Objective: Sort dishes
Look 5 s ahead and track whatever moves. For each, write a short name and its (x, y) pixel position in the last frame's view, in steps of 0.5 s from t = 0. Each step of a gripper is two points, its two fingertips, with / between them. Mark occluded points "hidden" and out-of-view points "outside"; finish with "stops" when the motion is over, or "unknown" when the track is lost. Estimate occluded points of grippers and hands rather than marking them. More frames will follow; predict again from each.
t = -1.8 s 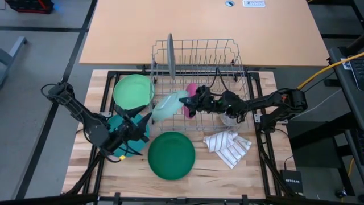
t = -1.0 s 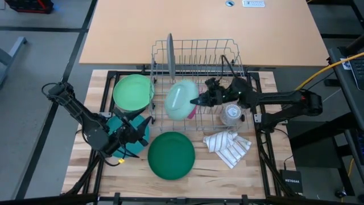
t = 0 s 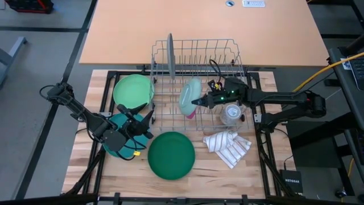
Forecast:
pale mint bowl: (190, 97) (188, 98) (187, 99) (187, 98) (188, 99) (187, 102) (188, 106) (192, 108) stops
robot's right gripper: (192, 102)/(192, 102) (189, 104)/(189, 104) (188, 102)/(188, 102) (188, 98)/(189, 98) (188, 99)/(190, 100) (188, 90)/(189, 93) (190, 90)/(191, 93) (188, 95)/(190, 98) (195, 91)/(196, 92) (212, 101)/(215, 102) (204, 108)/(207, 109)

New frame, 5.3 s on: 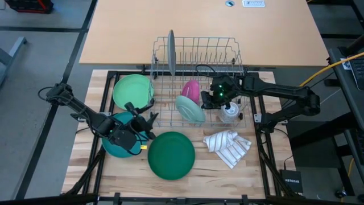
pale mint bowl: (191, 109) (191, 109) (191, 109) (189, 110) (185, 108) (184, 104) (183, 100) stops
robot's left gripper: (153, 106)/(158, 113) (154, 106)/(158, 113) (153, 106)/(158, 113) (153, 106)/(158, 113) (153, 106)/(158, 113) (153, 106)/(158, 113) (153, 106)/(158, 113) (153, 106)/(158, 113) (152, 106)/(157, 113) (152, 106)/(157, 113) (157, 115)/(160, 123)
robot's right gripper: (202, 108)/(205, 109) (202, 110)/(205, 110) (200, 110)/(203, 110) (196, 113)/(198, 112) (189, 107)/(189, 107) (188, 102)/(188, 102) (186, 96)/(186, 96) (187, 92)/(188, 92) (185, 97)/(188, 97) (188, 94)/(190, 95) (193, 106)/(194, 106)

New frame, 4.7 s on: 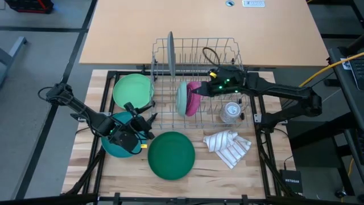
dark green plate: (171, 155) (171, 155) (171, 155) (171, 155) (172, 156) (172, 156) (172, 158) (170, 162) (172, 164) (174, 160) (174, 158)
robot's left gripper: (153, 106)/(157, 113) (159, 123)/(162, 130) (160, 129)/(162, 136) (157, 137)/(158, 144) (155, 140)/(156, 147) (155, 141)/(157, 149) (155, 141)/(156, 149) (155, 141)/(157, 149) (156, 142)/(157, 149) (158, 141)/(159, 148) (157, 138)/(159, 145)
robot's right gripper: (192, 92)/(194, 92) (192, 126)/(194, 126) (196, 153)/(200, 153) (196, 157)/(199, 157) (192, 159)/(196, 159) (193, 158)/(196, 158) (192, 157)/(193, 157) (191, 157)/(192, 157) (192, 155)/(192, 155) (196, 149)/(196, 148) (193, 144)/(194, 144)

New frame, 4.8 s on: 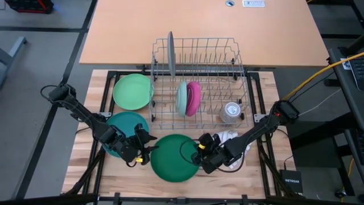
dark green plate: (175, 158) (172, 158) (170, 158) (167, 160) (164, 163) (167, 161) (167, 162) (167, 161) (172, 149) (173, 108) (172, 97)
robot's left gripper: (157, 140)/(159, 147) (156, 136)/(158, 143) (157, 139)/(157, 140) (157, 139)/(157, 139) (157, 139)/(157, 139) (157, 138)/(157, 138) (157, 139)/(157, 139) (157, 138)/(157, 138) (162, 135)/(162, 135) (152, 89)/(152, 89) (154, 71)/(154, 71)
robot's right gripper: (194, 145)/(195, 145) (191, 145)/(192, 145) (189, 146)/(190, 145) (186, 156)/(188, 154) (184, 164)/(187, 163) (187, 156)/(189, 155) (187, 159)/(190, 158) (188, 165)/(192, 165) (189, 155)/(190, 157) (220, 89)/(215, 90) (203, 77)/(201, 81)

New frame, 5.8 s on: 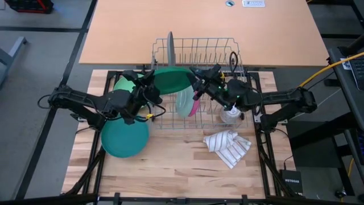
dark green plate: (171, 80) (172, 84) (171, 85) (179, 77) (181, 71) (186, 59) (196, 47) (196, 44) (194, 47) (193, 50) (192, 53)
robot's left gripper: (154, 71)/(154, 71) (156, 76)/(156, 76) (156, 80)/(156, 80) (156, 79)/(159, 82) (152, 80)/(158, 86) (143, 85)/(149, 90) (143, 82)/(149, 87) (142, 80)/(147, 85) (139, 76)/(144, 80) (137, 72)/(143, 76) (138, 73)/(143, 77)
robot's right gripper: (190, 67)/(187, 73) (188, 66)/(185, 72) (187, 68)/(186, 70) (187, 69)/(186, 69) (185, 69)/(185, 69) (189, 61)/(189, 62) (209, 46)/(208, 46) (201, 49)/(201, 49) (197, 54)/(197, 54) (198, 58)/(198, 58) (193, 63)/(193, 63)

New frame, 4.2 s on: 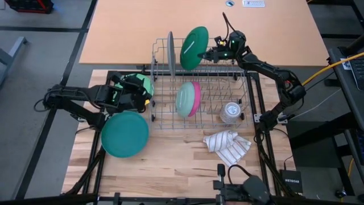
dark green plate: (194, 48) (193, 51) (191, 54) (190, 55) (188, 56) (188, 56) (190, 56) (188, 57) (187, 58) stops
robot's right gripper: (198, 55)/(198, 55) (197, 61)/(197, 61) (192, 64)/(192, 64) (188, 69)/(188, 69) (187, 71)/(187, 70) (185, 72)/(187, 70) (187, 70)/(189, 68) (187, 71)/(189, 68) (185, 72)/(187, 70) (184, 73)/(186, 70) (186, 77)/(189, 74)

